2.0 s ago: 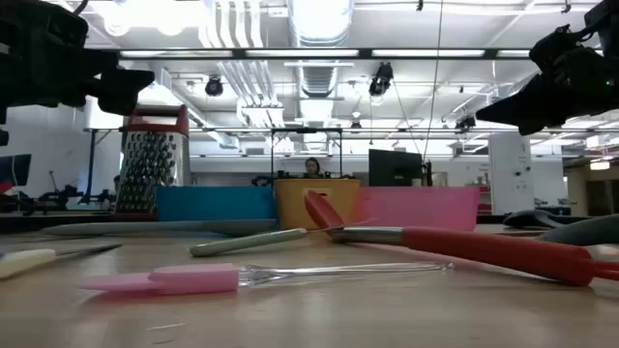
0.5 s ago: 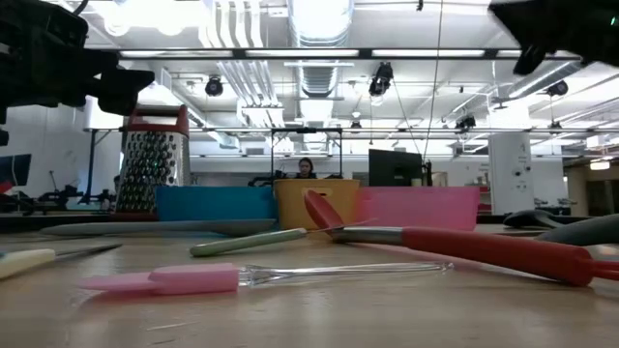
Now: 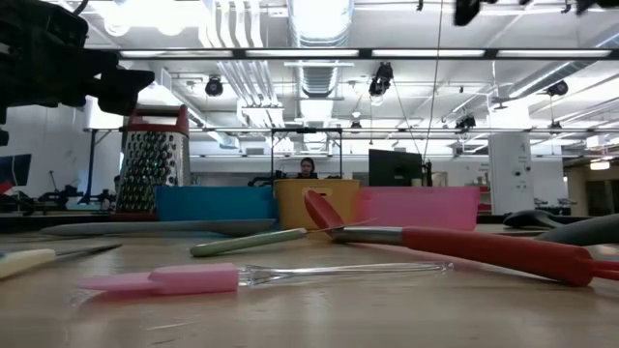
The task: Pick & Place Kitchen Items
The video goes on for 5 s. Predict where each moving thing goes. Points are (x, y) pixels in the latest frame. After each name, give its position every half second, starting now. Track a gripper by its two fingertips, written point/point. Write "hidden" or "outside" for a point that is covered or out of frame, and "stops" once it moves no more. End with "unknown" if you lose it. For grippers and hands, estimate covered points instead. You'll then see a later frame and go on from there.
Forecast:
thin dark utensil: (542, 233) (542, 233) (542, 233) (542, 233) (542, 233) (542, 233) (542, 233) (529, 210) (497, 153) (433, 114) (396, 137)
robot's right gripper: outside (466, 91)/(466, 91) (524, 124)/(521, 125) (560, 172)/(545, 173) (578, 215)/(559, 210) (563, 228)/(548, 223) (572, 253)/(558, 248) (557, 242)/(556, 241) (514, 166)/(513, 166) (418, 104)/(419, 104) (387, 135)/(388, 136)

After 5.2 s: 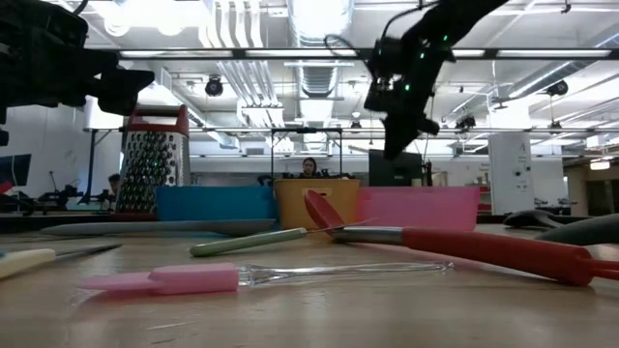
robot's right gripper: (389, 160)/(389, 160) (391, 192)/(392, 192) (397, 213)/(398, 213) (399, 223)/(402, 223) (395, 180)/(406, 183) (409, 104)/(419, 111) (478, 79)/(486, 82) (512, 91)/(517, 92) (540, 147)/(546, 147) (540, 179)/(561, 176) (532, 211)/(559, 208)

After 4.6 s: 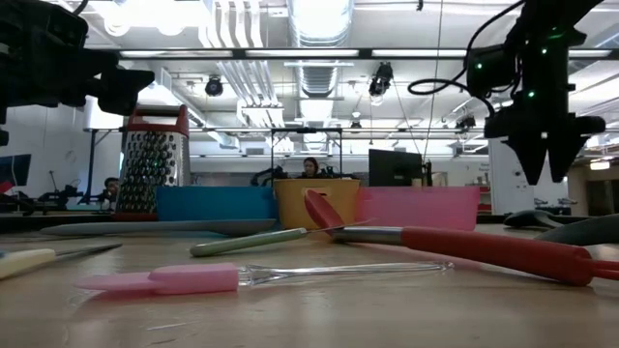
black serving spoon: (561, 222) (559, 224) (553, 224) (547, 220) (539, 192) (515, 145) (464, 105) (428, 90) (416, 88) (410, 84) (398, 75)
robot's left gripper: (154, 94)/(120, 80) (154, 94)/(119, 80) (154, 94)/(120, 80) (154, 94)/(120, 80) (154, 94)/(119, 80) (154, 94)/(120, 80) (154, 94)/(120, 80) (154, 94)/(120, 80) (154, 92)/(120, 77) (157, 74)/(125, 57) (177, 53)/(157, 35)
robot's right gripper: (533, 184)/(556, 182) (527, 218)/(554, 215) (531, 235)/(551, 233) (535, 228)/(540, 227) (513, 192)/(517, 191) (471, 123)/(475, 124) (429, 81)/(432, 83) (383, 70)/(386, 72) (382, 71)/(384, 72) (378, 67)/(381, 69) (362, 49)/(365, 50)

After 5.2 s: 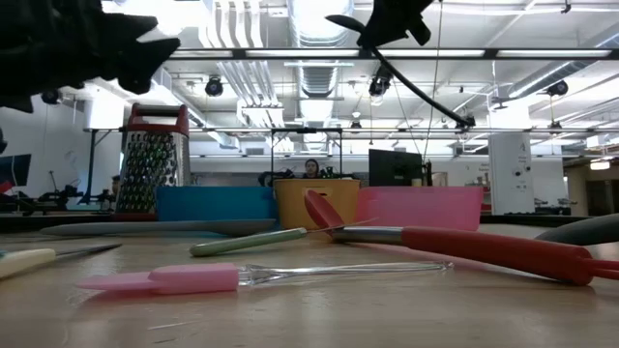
black serving spoon: (394, 72) (385, 61) (372, 37) (358, 20) (342, 24) (331, 34) (326, 35) (292, 42) (274, 83) (256, 125) (247, 148)
robot's left gripper: (189, 62)/(171, 44) (258, 66)/(249, 50) (329, 57)/(330, 42) (341, 41)/(342, 24) (343, 25)/(343, 6) (345, 26)/(344, 9) (345, 29)/(344, 24) (289, 35)/(291, 31) (249, 96)/(253, 94) (243, 149)/(248, 148) (236, 167)/(241, 166)
robot's right gripper: (360, 46)/(363, 47) (352, 33)/(355, 35) (339, 2)/(341, 5) outside outside outside outside outside/(340, 5) (383, 41)/(393, 43) (387, 45)/(396, 46) (389, 48)/(395, 48)

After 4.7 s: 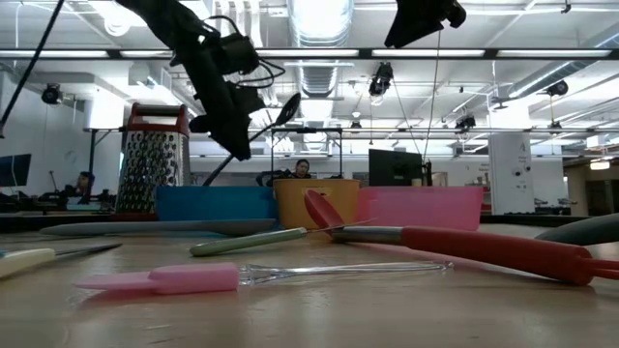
black serving spoon: (249, 141) (246, 153) (244, 164) (242, 176) (242, 189) hidden hidden hidden hidden hidden hidden
robot's left gripper: (241, 158)/(245, 157) (233, 174)/(238, 173) (229, 187)/(234, 187) (227, 193)/(232, 192) (227, 208)/(232, 207) (228, 198)/(241, 196) (222, 157)/(236, 153) (228, 94)/(242, 85) (258, 14)/outside (244, 34)/(241, 12) (149, 93)/(121, 80)
robot's right gripper: (388, 46)/(396, 47) (388, 48)/(395, 49) (387, 49)/(397, 50) (389, 53)/(397, 54) (390, 54)/(396, 54) (390, 54)/(397, 55) (390, 56)/(399, 56) stops

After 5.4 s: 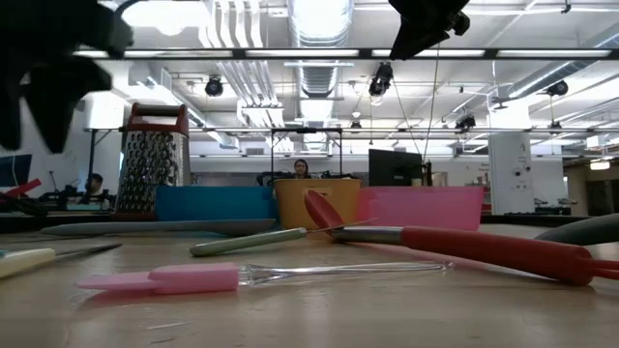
orange brush with clear handle: (5, 243) (5, 243) (5, 243) (7, 244) (12, 244) (22, 227) (77, 175) (209, 83) (296, 82) (310, 110) (320, 153)
robot's left gripper: (53, 151)/(9, 149) outside outside outside outside outside (31, 165)/(28, 166) (195, 86)/(194, 87) (283, 91)/(283, 91) (298, 114)/(297, 115) (306, 157)/(306, 157)
robot's right gripper: (393, 59)/(403, 59) (394, 60)/(404, 60) (395, 62)/(404, 62) (398, 71)/(407, 70) (399, 72)/(406, 72) (401, 72)/(405, 72) (402, 72)/(404, 72) (404, 68)/(408, 68) (421, 69)/(428, 69) (436, 62)/(443, 64) (439, 60)/(443, 61)

